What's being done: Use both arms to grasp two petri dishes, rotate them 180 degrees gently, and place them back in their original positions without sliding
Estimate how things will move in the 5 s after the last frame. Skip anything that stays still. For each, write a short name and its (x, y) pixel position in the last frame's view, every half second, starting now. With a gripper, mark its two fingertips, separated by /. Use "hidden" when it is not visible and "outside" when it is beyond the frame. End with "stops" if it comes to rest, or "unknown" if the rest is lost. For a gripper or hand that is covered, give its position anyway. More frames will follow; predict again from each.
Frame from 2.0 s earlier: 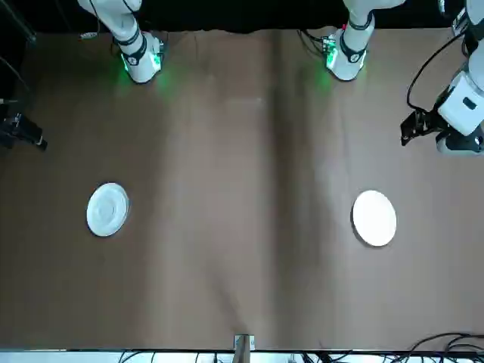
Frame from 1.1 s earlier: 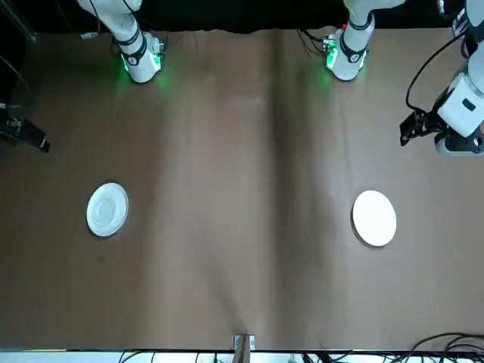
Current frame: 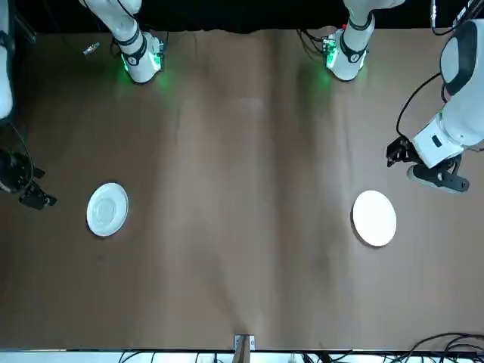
left gripper: (55, 202)/(43, 174) (70, 220)/(69, 187) (83, 231)/(88, 200) (91, 228)/(95, 206) (98, 225)/(101, 212) (101, 225)/(103, 214) (103, 226)/(105, 216) (105, 225)/(106, 216) (105, 224)/(107, 217) (106, 224)/(107, 219) (104, 226)/(104, 222)
right gripper: (389, 166)/(412, 175) (391, 175)/(418, 197) (389, 181)/(405, 214) (381, 193)/(392, 218) (374, 203)/(380, 221) (375, 205)/(380, 216) (374, 208)/(379, 216) (372, 210)/(378, 216) (371, 211)/(376, 216) stops

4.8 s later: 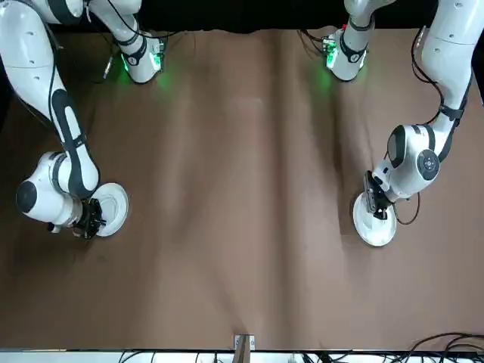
clear petri dish: (107, 210) (103, 211) (94, 212) (87, 211) (83, 206) (79, 201) (73, 200) (59, 214) (64, 213) (78, 216) (84, 220)
clear petri dish: (375, 218) (375, 218) (376, 218) (384, 224) (387, 224) (388, 223) (383, 219) (382, 222) (381, 225) stops
left gripper: (105, 225)/(106, 221) (101, 227)/(102, 224) (93, 230)/(94, 227) (89, 228)/(89, 224) (87, 222)/(87, 218) (86, 214)/(86, 210) (82, 213)/(83, 209) (73, 219)/(74, 214) (79, 208)/(79, 203) (86, 206)/(89, 201) (89, 209)/(91, 205)
right gripper: (369, 210)/(374, 214) (368, 210)/(372, 213) (368, 209)/(371, 212) (375, 211)/(378, 214) (377, 212)/(380, 215) (377, 213)/(380, 216) (371, 213)/(374, 216) (369, 220)/(372, 224) (373, 223)/(377, 228) stops

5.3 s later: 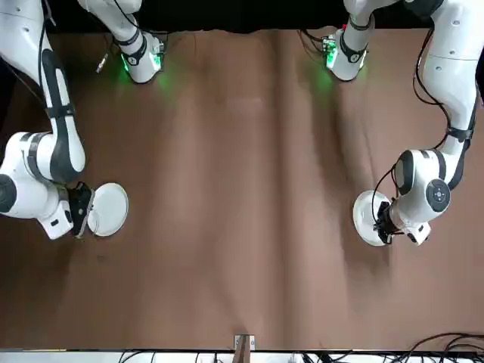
clear petri dish: (88, 222) (96, 218) (101, 217) (104, 217) stops
left gripper: (90, 211)/(92, 207) (99, 207)/(102, 203) (104, 206)/(106, 202) (105, 207)/(109, 199) (94, 215)/(100, 194) (76, 226)/(89, 199) (58, 238)/(80, 212) (58, 207)/(76, 195) (54, 155)/(18, 162) (45, 132)/(10, 133) (38, 113)/(4, 108)
right gripper: (374, 225)/(377, 231) (374, 217)/(375, 239) (380, 218)/(376, 246) (384, 214)/(370, 241) (384, 211)/(368, 229) (394, 218)/(376, 223) (409, 231)/(386, 222) (423, 215)/(395, 208) (448, 169)/(414, 169) (453, 145)/(417, 145) (457, 125)/(418, 124)

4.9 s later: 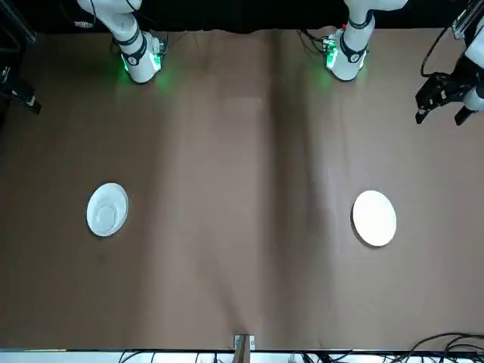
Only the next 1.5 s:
left gripper: (38, 113)/(4, 107) (37, 117)/(3, 112) (38, 121)/(4, 118) (43, 135)/(8, 138)
right gripper: (458, 125)/(419, 123) (449, 128)/(411, 129) (450, 132)/(411, 129) (441, 137)/(405, 134)

